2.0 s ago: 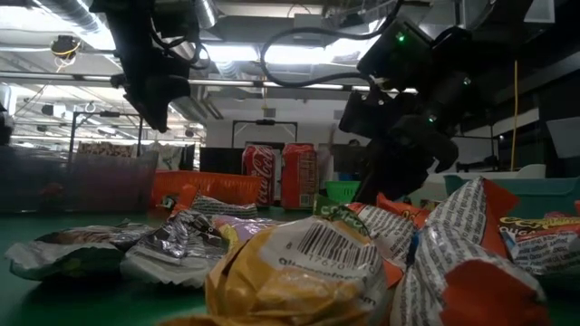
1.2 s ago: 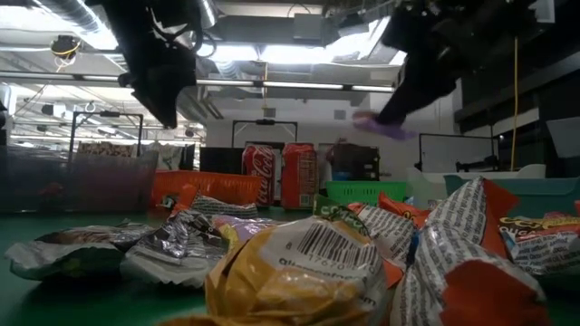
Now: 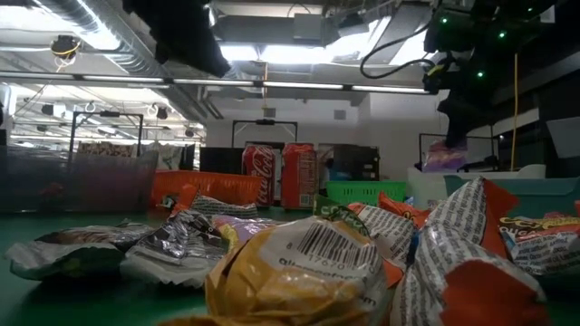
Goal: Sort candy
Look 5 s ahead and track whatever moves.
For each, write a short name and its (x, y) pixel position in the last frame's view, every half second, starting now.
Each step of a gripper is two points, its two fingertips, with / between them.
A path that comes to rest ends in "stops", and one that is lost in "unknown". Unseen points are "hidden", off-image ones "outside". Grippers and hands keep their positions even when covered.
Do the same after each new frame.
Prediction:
purple candy packet: (446, 157) (457, 161) hidden hidden hidden hidden hidden hidden hidden hidden hidden
small dark and silver candy: (169, 205) (169, 205) (169, 205) (169, 205) (171, 205) (173, 205) (175, 205) (208, 188) (288, 148) (317, 117) (326, 101)
robot's left gripper: (224, 74)/(228, 69) (224, 62)/(225, 53) (212, 141)/(212, 140) (197, 199)/(197, 204) (209, 195)/(210, 199) (206, 191)/(207, 196) (193, 211)/(193, 215) (198, 212)/(199, 213) (281, 165)/(283, 164) (329, 106)/(331, 104) (334, 97)/(336, 95)
robot's right gripper: (447, 143)/(447, 142) (446, 144)/(448, 142) (444, 145)/(450, 141) (444, 145)/(450, 141) (444, 146)/(449, 142) (443, 147)/(448, 145) (443, 147)/(448, 145) (443, 145)/(447, 143) (399, 70)/(396, 85) (366, 13)/(353, 32) (341, 62)/(332, 71)

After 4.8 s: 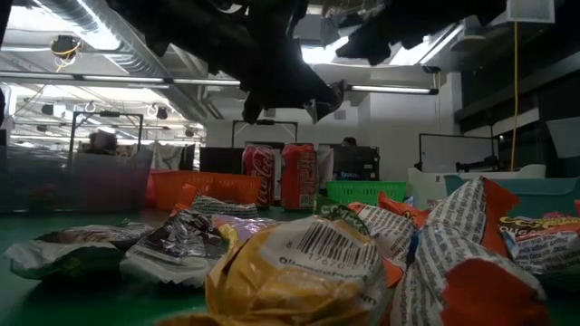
small dark and silver candy: (326, 101) (326, 101) (326, 101) (366, 101) (449, 122) hidden hidden hidden hidden hidden hidden
robot's left gripper: (331, 103)/(333, 101) (335, 96)/(336, 93) (334, 97)/(336, 94) (330, 103)/(338, 91) (330, 103)/(338, 91) (319, 74)/(326, 61) (274, 17)/(275, 3) (233, 46)/(232, 32) stops
robot's right gripper: (349, 34)/(338, 47) (339, 76)/(330, 85) (336, 82)/(335, 82) (370, 78)/(370, 79) (460, 107)/(459, 108) (490, 114)/(487, 115) (487, 116)/(476, 116) (356, 52)/(354, 61) (252, 77)/(257, 83) (237, 163)/(246, 163) (229, 191)/(239, 189)

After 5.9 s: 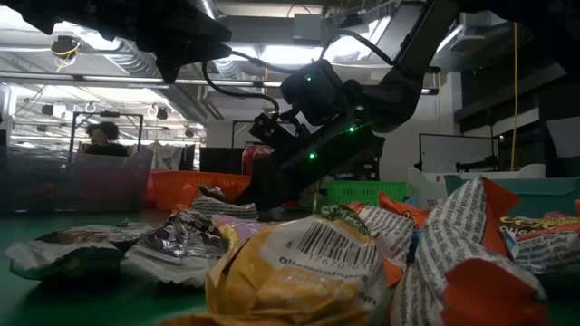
small brown candy: (216, 198) (221, 196) (307, 135) (417, 102) (471, 116) hidden hidden hidden hidden hidden hidden
green and brown candy bar: (78, 251) (78, 251) (78, 251) (78, 251) (78, 251) (78, 251) (78, 251) (77, 251) (80, 252) (117, 245) (192, 209)
silver and brown candy bar: (176, 249) (176, 249) (176, 249) (176, 249) (176, 249) (176, 249) (176, 249) (176, 249) (179, 249) (188, 246) (205, 241)
robot's left gripper: (231, 50)/(230, 36) (231, 50)/(230, 36) (230, 51)/(229, 36) (224, 70)/(219, 54) (234, 56)/(229, 32) outside (167, 59)/(93, 33) (122, 196)/(34, 216) (134, 250)/(57, 281) (137, 250)/(108, 259) (163, 174)/(152, 174)
robot's right gripper: (230, 215)/(234, 213) (233, 208)/(234, 208) (318, 139)/(318, 139) (453, 105)/(452, 105) (521, 124)/(520, 124) (536, 133)/(532, 133) (536, 135)/(521, 133) (513, 134)/(501, 134) (490, 131)/(480, 132) (437, 109)/(433, 116) (415, 90)/(411, 102)

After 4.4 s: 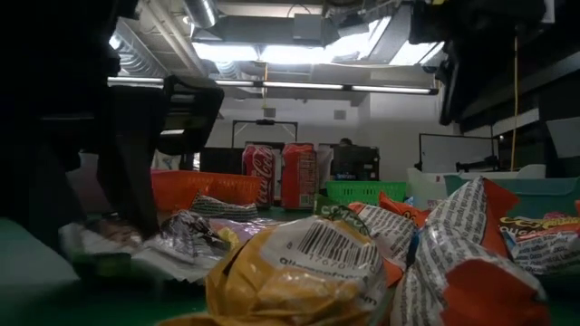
green and brown candy bar: (103, 248) (172, 231) (271, 120) (323, 67) (333, 55) (333, 51) (334, 52) (357, 72) (446, 120) (492, 139) hidden
silver and brown candy bar: (183, 247) (207, 239) (196, 251) (192, 255) stops
robot's left gripper: (133, 257)/(90, 272) (144, 218)/(133, 219) (286, 57)/(284, 53) (335, 51)/(336, 48) (342, 45)/(343, 42) (343, 36)/(344, 33) (343, 36)/(344, 33) (342, 40)/(346, 28) (340, 48)/(347, 30) (341, 42)/(347, 20) (332, 19)/outside
robot's right gripper: (448, 115)/(442, 121) (415, 93)/(412, 104) (391, 52)/(383, 70) (375, 31)/(365, 50) (370, 24)/(358, 40) (365, 28)/(360, 34) (363, 31)/(362, 31) (371, 42)/(371, 42) (473, 107)/(473, 107) (505, 116)/(503, 116) (508, 116)/(499, 116)

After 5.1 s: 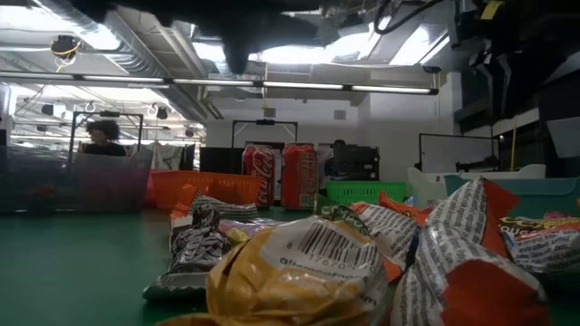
orange and white candy packet: (214, 207) (214, 207) (227, 206) (245, 211) (249, 207) (262, 206) (275, 204) (281, 205) (282, 207) (285, 208) (287, 168)
robot's left gripper: (317, 28)/(318, 4) (212, 122)/(207, 102) (197, 210)/(192, 207) (203, 230)/(200, 230) (225, 217)/(226, 215) (237, 213)/(237, 213) (250, 200)/(250, 200) (258, 195)/(259, 194) (265, 191)/(270, 185) (273, 229)/(281, 228) (281, 195)/(283, 194)
robot's right gripper: (505, 115)/(496, 115) (471, 105)/(465, 108) (424, 69)/(421, 79) (404, 37)/(399, 52) (402, 35)/(398, 51) (402, 35)/(398, 50) (402, 36)/(398, 51) (404, 61)/(398, 75) (407, 69)/(399, 83) (408, 67)/(400, 81) (411, 81)/(402, 95)

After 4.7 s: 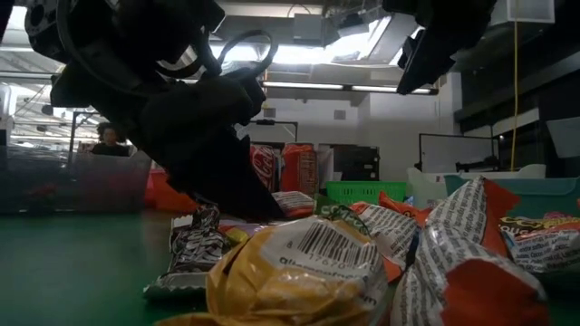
orange and white candy packet: (286, 206) (288, 143) (235, 148) hidden hidden hidden hidden hidden hidden hidden hidden
blue candy packet: (419, 243) (419, 243) (419, 243) (419, 243) (419, 243) (419, 243) (419, 243) (436, 212) (454, 181) (464, 157) (464, 144)
robot's left gripper: (275, 228)/(280, 227) (278, 154)/(280, 153) (229, 141)/(231, 142) (218, 149)/(221, 151) (219, 150)/(227, 153) (271, 102)/(277, 96) (271, 51)/(269, 35) (258, 30)/(252, 8) (252, 22)/outside (252, 22)/outside (254, 25)/(247, 1)
robot's right gripper: (407, 74)/(400, 87) (413, 79)/(403, 93) (411, 78)/(402, 93) (411, 78)/(402, 93) (411, 78)/(402, 93) (417, 75)/(406, 92) (439, 138)/(416, 158) (453, 228)/(430, 229) (457, 212)/(454, 212) (452, 130)/(449, 130) (459, 130)/(459, 130)

